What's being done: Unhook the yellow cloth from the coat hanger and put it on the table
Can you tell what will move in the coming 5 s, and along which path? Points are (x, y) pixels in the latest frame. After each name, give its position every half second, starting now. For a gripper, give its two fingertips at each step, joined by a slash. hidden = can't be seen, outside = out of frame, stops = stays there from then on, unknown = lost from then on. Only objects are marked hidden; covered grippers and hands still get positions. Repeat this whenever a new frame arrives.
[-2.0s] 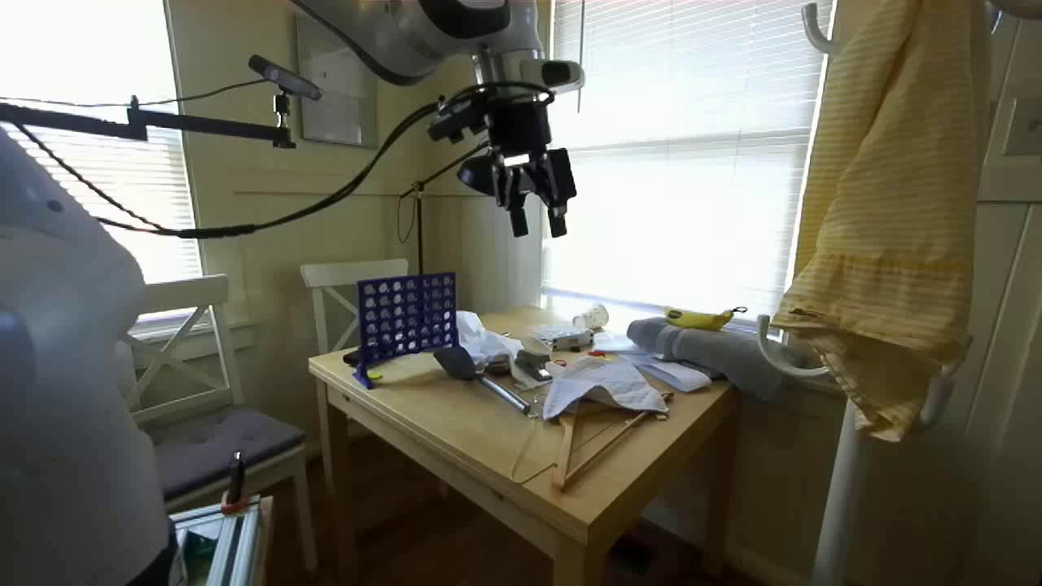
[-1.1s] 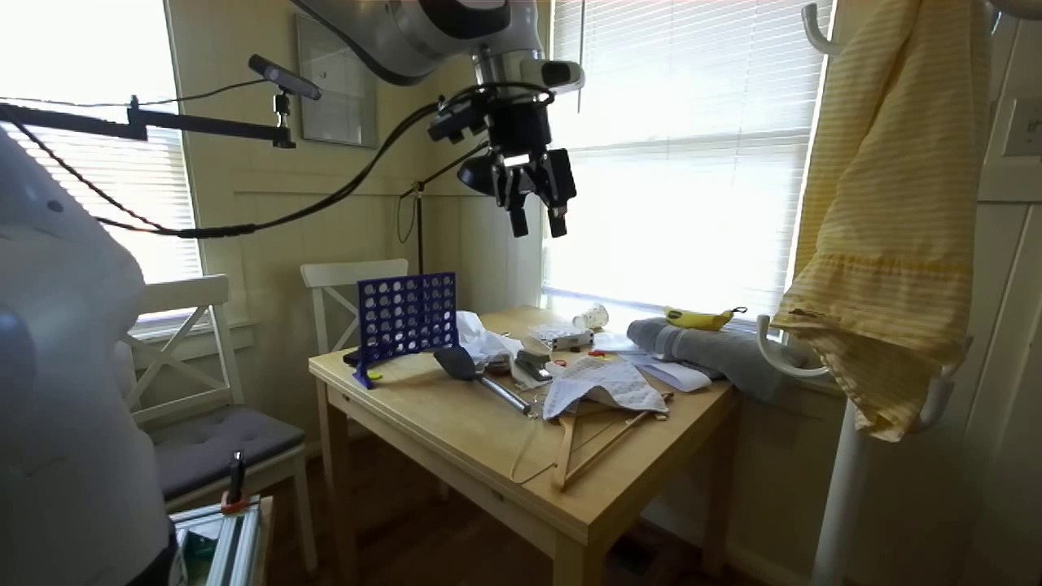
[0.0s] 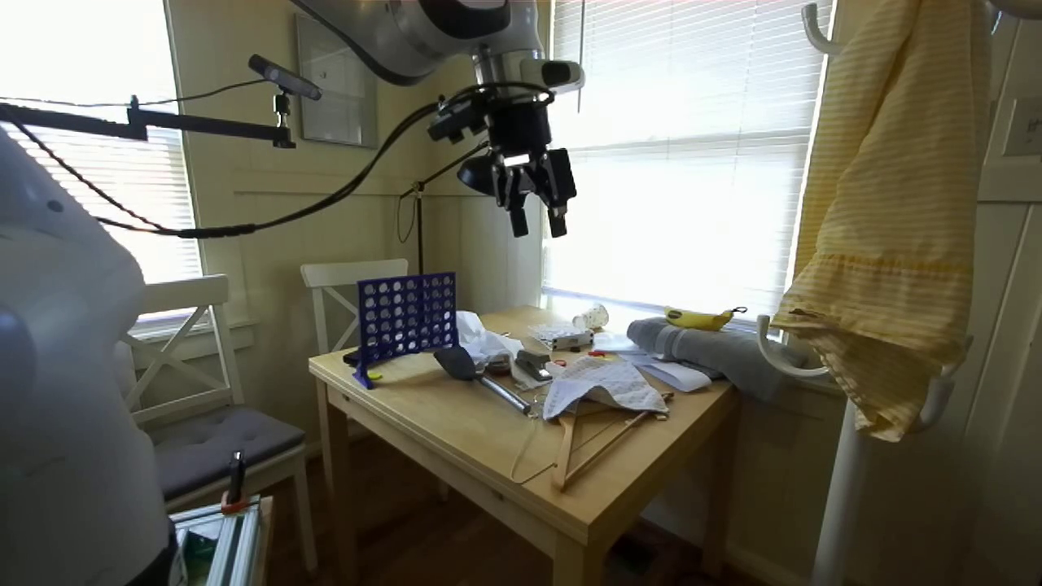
gripper: (561, 236)/(526, 236) (616, 205)/(577, 211) (707, 74)/(656, 110) (725, 27)/(671, 76) outside outside outside outside outside outside outside

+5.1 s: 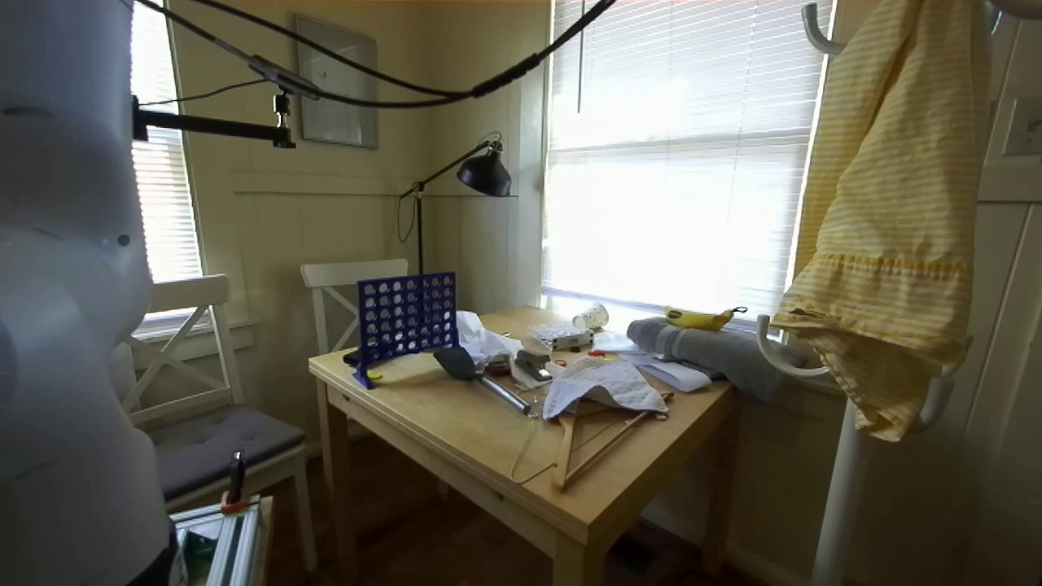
gripper: outside outside/(849, 32) outside/(880, 13) outside outside outside outside outside/(878, 16) outside/(892, 21) outside/(916, 4) outside

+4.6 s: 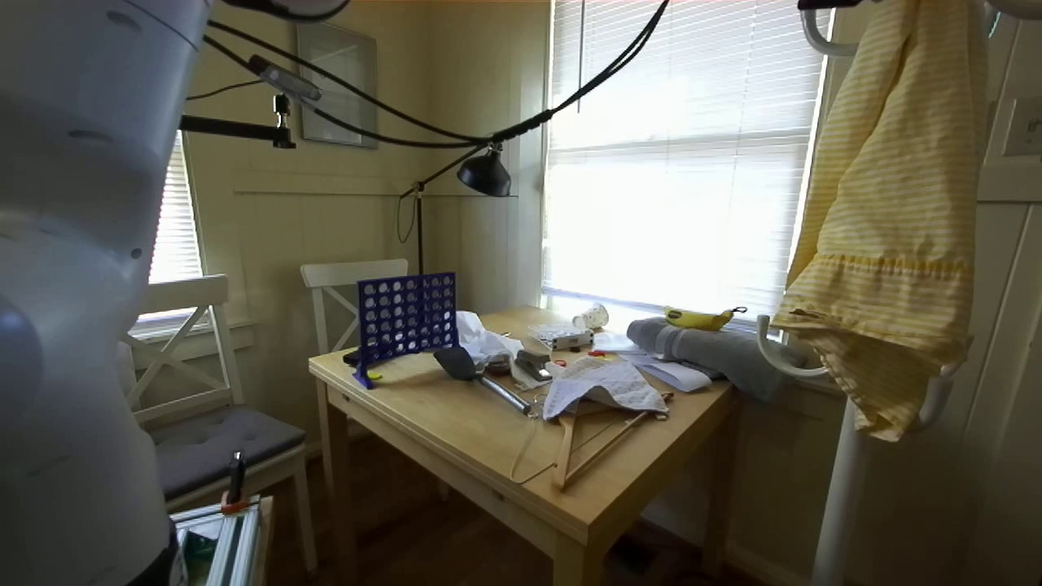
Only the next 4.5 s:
yellow striped cloth: (892, 207) (880, 191) (834, 128) (785, 62) (742, 26) (716, 75) (690, 124) (635, 168) (560, 199) (586, 212)
gripper: outside outside outside outside outside outside (644, 5)/(642, 9) (594, 89)/(592, 91) (577, 106)/(575, 108) (589, 121)/(587, 123)

